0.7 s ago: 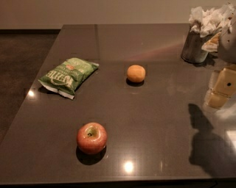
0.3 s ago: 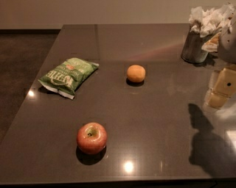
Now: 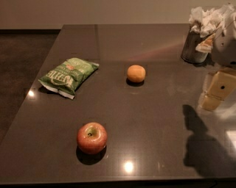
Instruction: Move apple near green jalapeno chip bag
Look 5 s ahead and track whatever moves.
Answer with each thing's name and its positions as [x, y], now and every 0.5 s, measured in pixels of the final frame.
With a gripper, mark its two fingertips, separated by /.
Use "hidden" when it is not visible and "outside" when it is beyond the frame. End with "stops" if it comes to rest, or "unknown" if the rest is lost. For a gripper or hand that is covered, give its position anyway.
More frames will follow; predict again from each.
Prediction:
red apple: [92, 138] [92, 138] [92, 138] [92, 138] [92, 138] [92, 138] [92, 138] [92, 137] [90, 135] [85, 119] [80, 105]
robot gripper: [202, 112]/[197, 49] [180, 124]/[172, 59] [161, 136]/[149, 70] [143, 149]/[128, 82] [125, 161]/[110, 93] [113, 168]/[99, 100] [104, 167]/[92, 105] [97, 161]/[87, 111] [91, 151]/[85, 117] [84, 134]/[81, 103] [79, 119]/[79, 91]

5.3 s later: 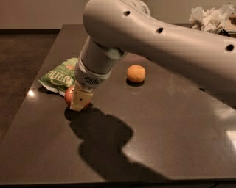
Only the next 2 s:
red apple: [78, 97] [79, 94] [80, 93] [82, 93] [88, 94]
robot gripper: [75, 110]/[77, 84] [76, 106]/[79, 82] [77, 105]/[80, 81] [77, 105]/[80, 79] [76, 108]/[80, 75]

